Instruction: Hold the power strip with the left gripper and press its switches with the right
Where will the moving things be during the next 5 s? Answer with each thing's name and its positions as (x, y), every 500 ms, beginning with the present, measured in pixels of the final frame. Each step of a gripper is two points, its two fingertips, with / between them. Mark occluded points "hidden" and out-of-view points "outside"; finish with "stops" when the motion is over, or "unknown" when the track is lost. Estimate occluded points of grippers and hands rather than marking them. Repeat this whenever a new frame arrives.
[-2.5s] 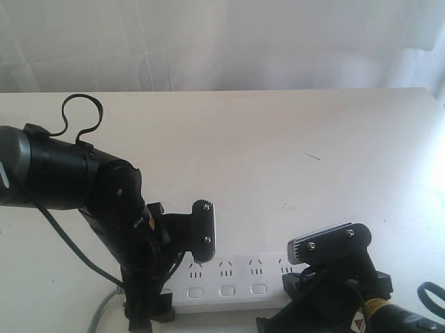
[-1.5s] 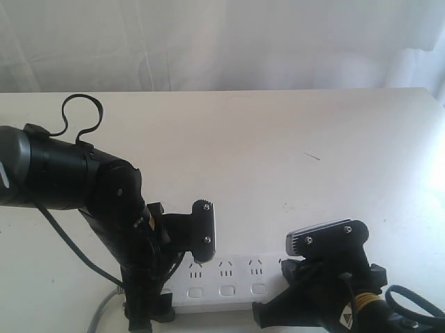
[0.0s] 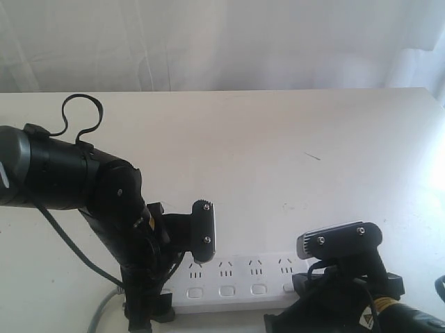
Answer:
robot's right gripper: (294, 277)/(294, 277) (288, 273)/(288, 273) (288, 276)/(288, 276) (289, 276)/(289, 276) (291, 279)/(291, 279) (289, 273)/(289, 273) (282, 278)/(282, 278) (286, 281)/(286, 281) (279, 279)/(279, 279) (272, 283)/(272, 283) (279, 268)/(279, 268)

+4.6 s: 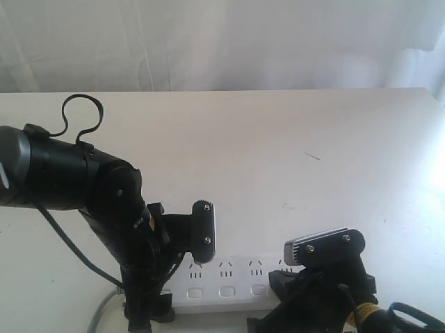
robot's left gripper: (198, 220)/(202, 275) (198, 216)/(198, 270) (197, 216)/(197, 271) (197, 216)/(196, 271) (197, 217)/(196, 271) (197, 217)/(196, 272) (197, 217)/(196, 272) (197, 217)/(197, 272) (197, 217)/(197, 272) (198, 208)/(201, 271) (201, 146)/(208, 213)
robot's right gripper: (273, 283)/(273, 283) (290, 263)/(290, 263) (291, 287)/(291, 287) (284, 298)/(284, 298) (285, 290)/(285, 290) (283, 287)/(283, 287) (283, 293)/(283, 293) (290, 298)/(290, 298) (290, 279)/(290, 279) (301, 151)/(301, 151) (323, 130)/(323, 130)

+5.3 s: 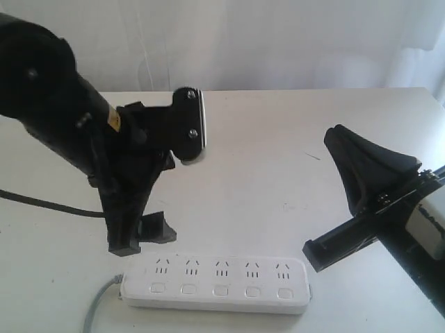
robot's left gripper: (182, 102)/(199, 175) (135, 54)/(137, 58) outside outside outside (3, 110)/(5, 113) (9, 117)/(12, 120) (41, 154)/(44, 157) (35, 157)/(38, 160) outside outside
robot's right gripper: (324, 130)/(324, 130) (325, 130)/(325, 130) outside outside outside outside outside (432, 274)/(432, 274) (432, 276)/(432, 276) stops

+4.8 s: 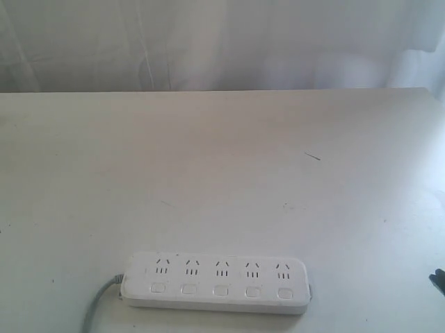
robot's right gripper: (432, 276)/(432, 276) outside outside outside outside outside outside outside outside stops

